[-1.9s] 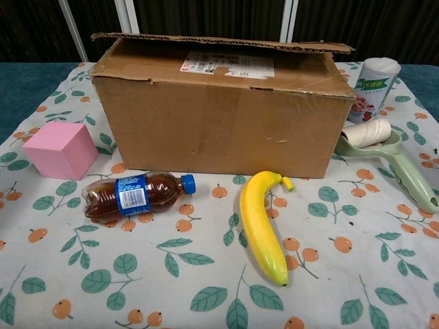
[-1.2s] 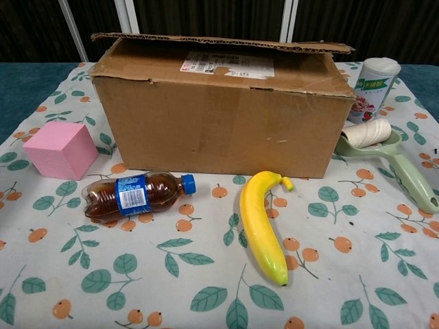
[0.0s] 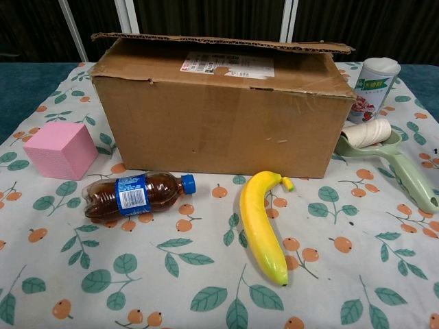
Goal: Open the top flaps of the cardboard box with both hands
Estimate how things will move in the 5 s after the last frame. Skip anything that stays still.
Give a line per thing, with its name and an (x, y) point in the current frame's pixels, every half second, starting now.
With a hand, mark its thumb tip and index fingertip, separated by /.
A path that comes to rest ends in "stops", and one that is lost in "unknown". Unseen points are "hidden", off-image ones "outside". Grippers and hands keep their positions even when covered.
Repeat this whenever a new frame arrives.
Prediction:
brown cardboard box: (223, 105) (223, 105) (223, 99) (223, 91) (223, 88) (223, 89) (222, 99) (222, 104) stops
left robot hand: (18, 56)/(5, 47) (112, 45)/(104, 32) (133, 38)/(127, 22) (160, 18)/(152, 6) outside outside outside outside (167, 16)/(187, 21) (171, 32)/(187, 35) (172, 33)/(184, 35)

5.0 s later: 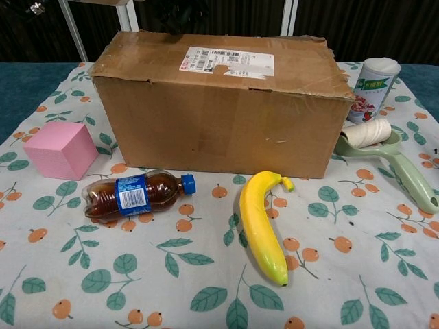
brown cardboard box: (222, 103) (223, 90) (224, 88) (227, 86) (229, 84) (217, 125) stops
left robot hand: (172, 33)/(184, 35) (176, 9)/(185, 10) outside outside outside outside outside outside outside outside outside

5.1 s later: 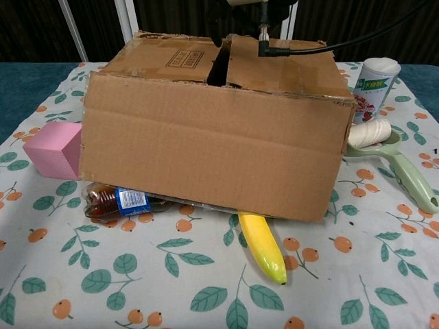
brown cardboard box: (217, 125) (217, 125) (218, 125) (222, 124) (223, 119) (223, 119) (222, 117) (222, 116) (224, 117) (229, 119) (236, 119)
right robot hand: (235, 16)/(218, 45) (230, 32)/(217, 61) (232, 39)/(222, 64) (239, 28)/(235, 52) (265, 1)/(256, 14) (294, 1)/(285, 8) outside outside outside outside outside

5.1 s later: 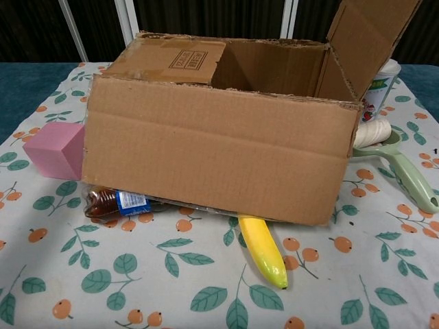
brown cardboard box: (237, 119) (241, 125) (241, 125) (241, 125) (241, 125) (241, 125) (241, 125) (238, 124) (237, 121) (233, 119) (226, 117)
left robot hand: outside outside outside outside outside (189, 26)/(197, 24) (215, 66)/(222, 64) (210, 50)/(217, 55) (199, 3)/(209, 16) outside outside

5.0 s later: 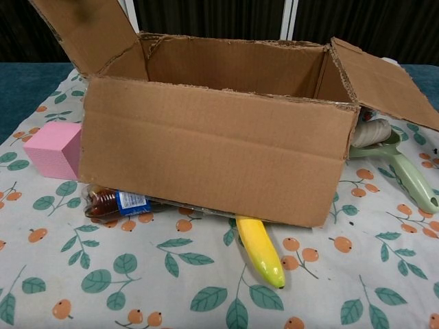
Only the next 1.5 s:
brown cardboard box: (226, 117) (223, 121) (230, 127) (230, 127)

